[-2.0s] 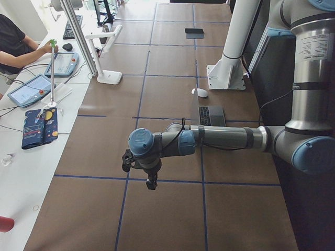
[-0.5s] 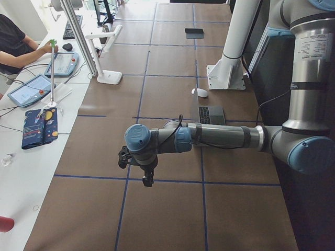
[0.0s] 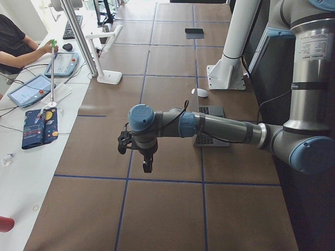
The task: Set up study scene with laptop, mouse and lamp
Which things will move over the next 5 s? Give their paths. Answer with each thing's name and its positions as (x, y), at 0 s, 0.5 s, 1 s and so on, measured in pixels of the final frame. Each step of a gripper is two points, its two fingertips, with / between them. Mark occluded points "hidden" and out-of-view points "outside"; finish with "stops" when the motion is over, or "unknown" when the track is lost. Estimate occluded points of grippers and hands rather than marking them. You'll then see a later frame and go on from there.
robot's left gripper: (151, 165)/(152, 147) (164, 135)/(161, 118) (183, 111)/(175, 98) (193, 103)/(181, 93) (195, 100)/(180, 94) (198, 100)/(183, 95) (201, 100)/(185, 97) (204, 103)/(189, 100) (209, 105)/(194, 102) (210, 106)/(196, 104) (200, 107)/(198, 107)

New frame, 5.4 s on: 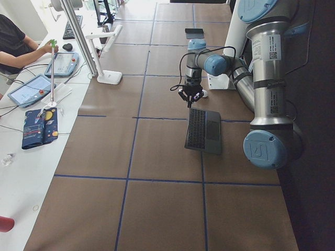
grey laptop: (202, 128) (183, 123) (166, 117) (157, 109) (147, 100) (150, 89) (152, 83) (152, 78) stops
robot's left gripper: (190, 107)/(190, 107) (172, 102)/(171, 102) (155, 96)/(154, 96) (142, 87)/(142, 87) (136, 76)/(135, 76) (140, 65)/(139, 65) (142, 58)/(142, 58) (141, 58)/(140, 58) (141, 58)/(140, 58) (144, 58)/(133, 56) (146, 57)/(133, 53)

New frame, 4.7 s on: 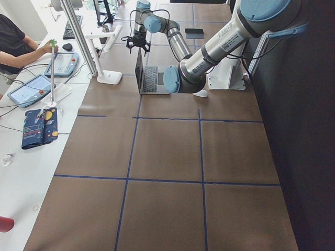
robot's left gripper: (144, 57)/(132, 54) (149, 61)/(137, 55) (158, 70)/(149, 60) (169, 74)/(163, 64) (176, 74)/(171, 64) (180, 71)/(176, 61) stops
robot's right gripper: outside outside outside (165, 10)/(167, 7) (172, 23)/(174, 20) (185, 26)/(186, 22) (191, 29)/(191, 25) (193, 30)/(193, 26) (193, 30)/(193, 27) stops

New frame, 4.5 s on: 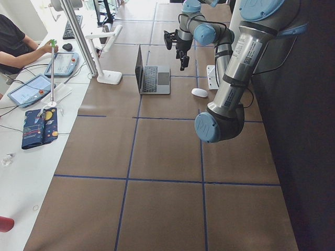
black mouse pad: hidden hidden (187, 43) (174, 51) (163, 57) (159, 57) (157, 57) stops
robot's left gripper: (182, 70)/(178, 59) (181, 70)/(178, 59) (181, 71)/(177, 60) (181, 71)/(177, 60) (181, 70)/(177, 60) (181, 70)/(177, 59) (181, 70)/(177, 59) (183, 71)/(179, 60) (194, 80)/(193, 70) (197, 89)/(197, 79) (200, 93)/(200, 83)
robot's right gripper: (194, 28)/(194, 28) (192, 30)/(192, 30) (183, 36)/(183, 36) (171, 47)/(171, 47) (163, 52)/(163, 52) (157, 51)/(157, 51) (156, 52)/(156, 51) (153, 46)/(154, 42) (150, 37)/(151, 33) (153, 21)/(153, 16) (157, 16)/(156, 11)

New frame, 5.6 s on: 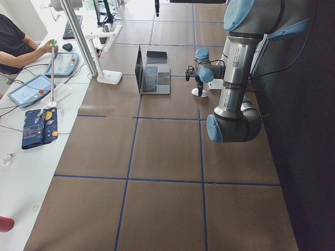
white computer mouse: (199, 93) (199, 93) (199, 92) (199, 92) (196, 88) (186, 78) (175, 67) (166, 57) (159, 53) (155, 53) (154, 53)
robot's left gripper: (200, 96)/(200, 87) (200, 96)/(200, 87) (200, 96)/(200, 87) (200, 96)/(200, 88) (199, 95)/(199, 89) (194, 86)/(194, 80) (180, 73)/(180, 67) (167, 61)/(168, 55) (159, 56)/(159, 51) (156, 57)/(156, 51) (155, 57)/(156, 52)
robot's right gripper: (158, 16)/(158, 10) (158, 16)/(158, 11) (158, 16)/(158, 11) (158, 16)/(158, 10) (158, 16)/(158, 10) (157, 15)/(157, 9) (159, 13)/(159, 7) (165, 1)/outside outside stops

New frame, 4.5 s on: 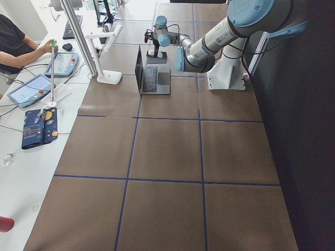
robot's left gripper: (156, 57)/(156, 52) (155, 57)/(156, 52) (156, 57)/(156, 49) (154, 54)/(154, 45) (157, 62)/(156, 53) (166, 74)/(166, 64) (164, 93)/(165, 82) (153, 121)/(157, 109) (153, 161)/(158, 145) (158, 191)/(162, 172) (160, 194)/(162, 174)

